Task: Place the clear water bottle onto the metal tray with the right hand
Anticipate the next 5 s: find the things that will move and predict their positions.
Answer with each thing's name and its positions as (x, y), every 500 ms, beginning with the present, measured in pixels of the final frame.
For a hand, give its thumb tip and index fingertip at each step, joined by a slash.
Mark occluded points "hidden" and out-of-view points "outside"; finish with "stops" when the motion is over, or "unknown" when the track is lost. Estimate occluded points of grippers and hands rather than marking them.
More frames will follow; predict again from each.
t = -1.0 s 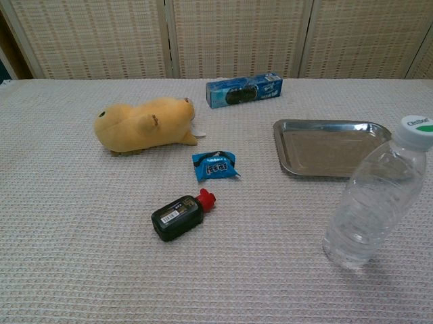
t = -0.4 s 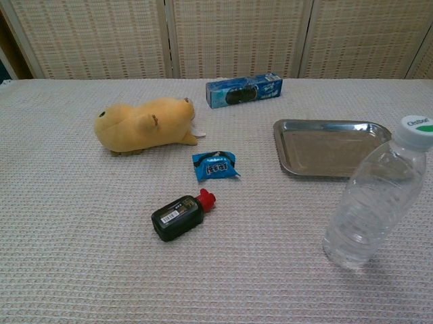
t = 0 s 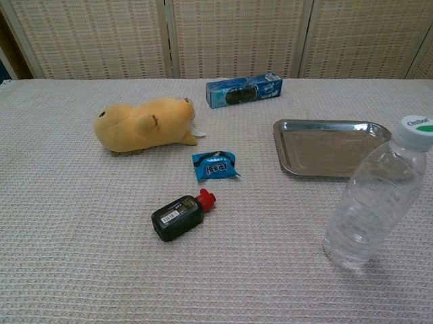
clear water bottle: (374, 203) (374, 203) (374, 203) (385, 154) (404, 76) (398, 78) (380, 78) (400, 82) (390, 95) (383, 104) (371, 39)
right robot hand: outside (432, 213)/(369, 149) (390, 232)/(331, 175) (388, 179)/(355, 140) (401, 103)/(383, 61) (402, 96)/(382, 59) (399, 73)/(380, 44) (396, 105)/(383, 66) (382, 122)/(367, 82) (382, 117)/(368, 86) (375, 49)/(362, 8)

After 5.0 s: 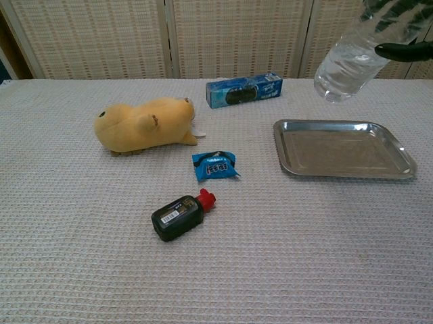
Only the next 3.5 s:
clear water bottle: (371, 39) (390, 68) (387, 46) (386, 79) (374, 100) (369, 106) (357, 105) (357, 105)
right robot hand: (375, 49)/(362, 8) (384, 84)/(378, 46) (390, 56)/(381, 17) (382, 94)/(375, 63) (367, 113)/(362, 88) (363, 118)/(356, 92) (378, 124)/(372, 76) outside

